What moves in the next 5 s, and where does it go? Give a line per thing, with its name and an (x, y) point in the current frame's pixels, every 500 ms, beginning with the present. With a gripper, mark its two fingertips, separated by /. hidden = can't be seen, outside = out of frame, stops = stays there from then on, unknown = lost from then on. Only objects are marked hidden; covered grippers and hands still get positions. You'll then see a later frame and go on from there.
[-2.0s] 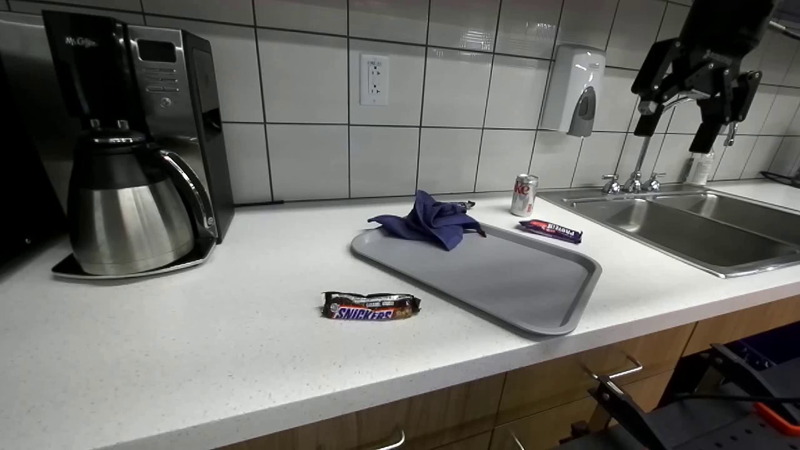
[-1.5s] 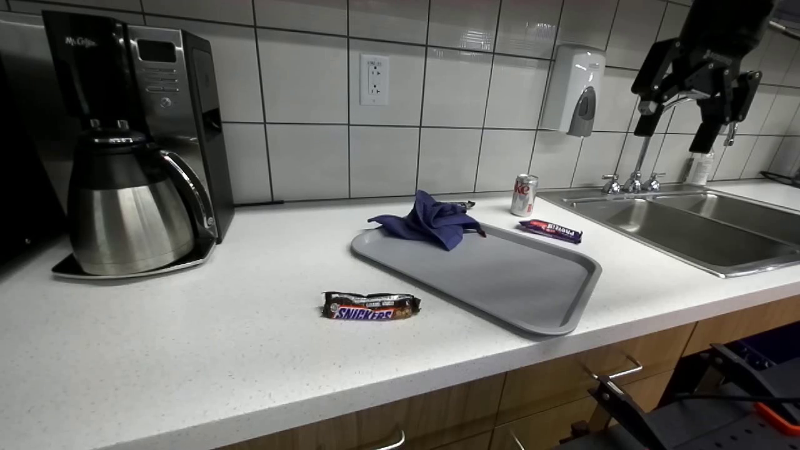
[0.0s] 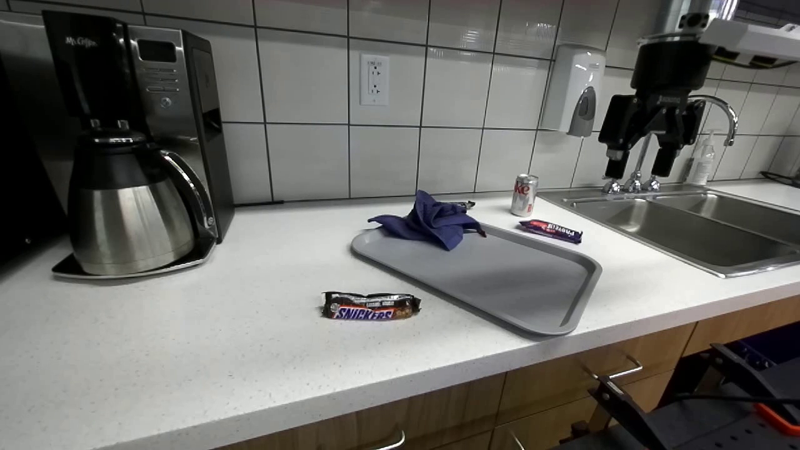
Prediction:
gripper: (656, 175)/(616, 178) (657, 185)/(634, 190) (655, 179)/(647, 186) (654, 180)/(646, 187) (646, 180)/(639, 188) (631, 192)/(627, 204) (617, 198)/(613, 210) (601, 204)/(596, 217) (581, 209)/(576, 223) (571, 216)/(568, 231) (562, 221)/(559, 236)

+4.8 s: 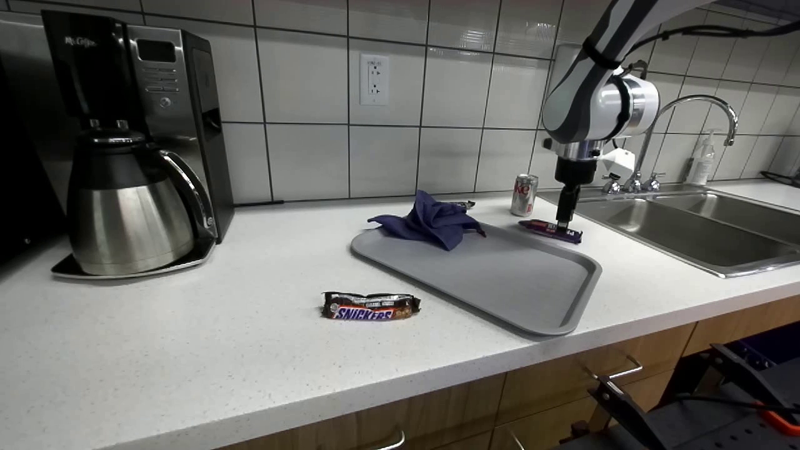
purple protein bar: (550, 230) (550, 230) (550, 230) (552, 228) (555, 221) (557, 213) (553, 216) (546, 232) (544, 247) (545, 254) (545, 254)
gripper: (566, 221)/(563, 236) (559, 219)/(556, 234) (557, 221)/(554, 233) (555, 227)/(554, 231) (557, 220)/(556, 223) (559, 209)/(558, 212) (554, 214)/(553, 217) (545, 230)/(545, 233) (544, 244)/(542, 248) (548, 232)/(542, 246) (557, 221)/(550, 237)

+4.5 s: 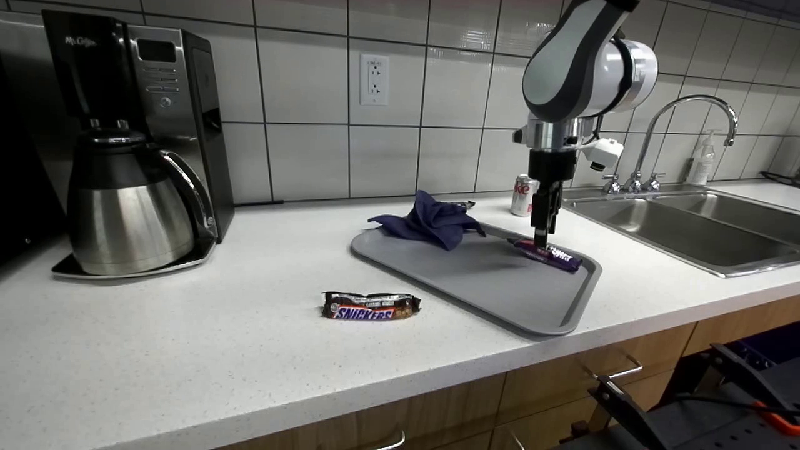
gripper: (547, 233)/(542, 246) (556, 221)/(550, 238) (553, 212)/(547, 229) (529, 216)/(527, 236) (503, 226)/(505, 249) (482, 238)/(488, 264) (467, 247)/(475, 277) (468, 249)/(476, 278) (455, 242)/(467, 274) (428, 236)/(442, 271) (405, 245)/(420, 281)

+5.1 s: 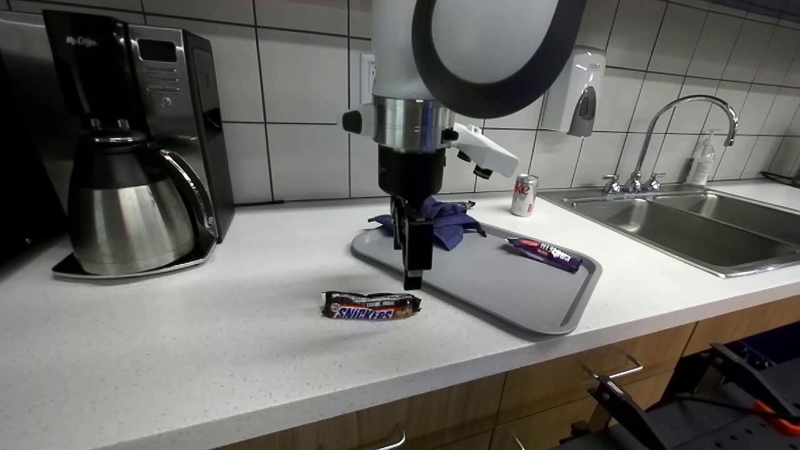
Snickers bar: (370, 306) (370, 306) (370, 306) (370, 306) (370, 306) (369, 306) (374, 286) (382, 264) (415, 236) (443, 237) (449, 249)
gripper: (399, 249)/(413, 286) (378, 270)/(391, 308) (369, 281)/(379, 319) (365, 284)/(373, 321) (365, 291)/(371, 323) (365, 302)/(367, 314) (365, 297)/(367, 306) (377, 262)/(378, 270) (412, 233)/(412, 239) (438, 235)/(438, 241) (449, 247)/(448, 254)

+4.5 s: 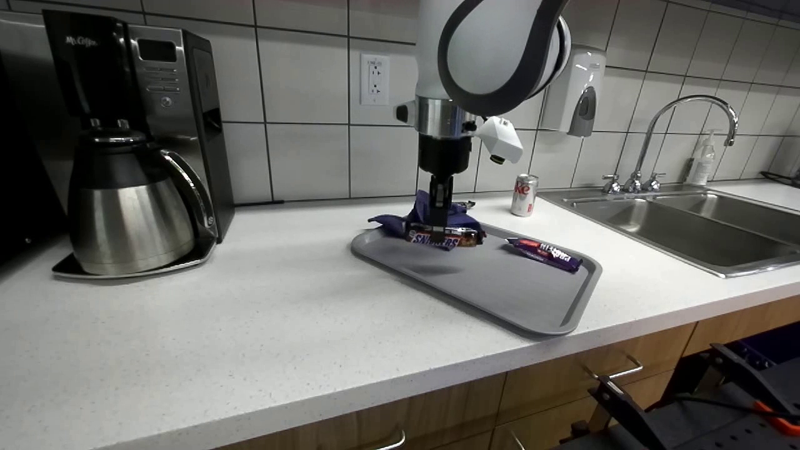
Snickers bar: (442, 236) (449, 248) (455, 259) (460, 268) stops
gripper: (437, 235)/(437, 241) (448, 246)/(448, 252) (455, 262)/(455, 269) (453, 246)/(451, 268) (451, 209)/(446, 236) (459, 189)/(453, 215) (459, 189)/(453, 215) (459, 190)/(453, 216) (464, 194)/(457, 219) (480, 190)/(467, 210) (483, 188)/(468, 205)

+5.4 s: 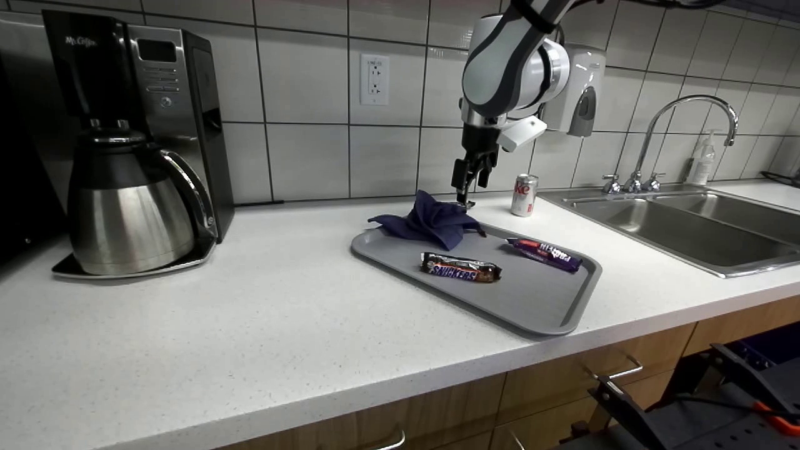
gripper: (480, 187)/(463, 202) (480, 187)/(462, 200) (476, 190)/(457, 203) (475, 191)/(460, 204) (469, 192)/(461, 204) (464, 194)/(461, 207) (460, 198)/(458, 210) (456, 198)/(457, 210) (454, 199)/(457, 211) (453, 204)/(455, 215) (452, 206)/(455, 215)

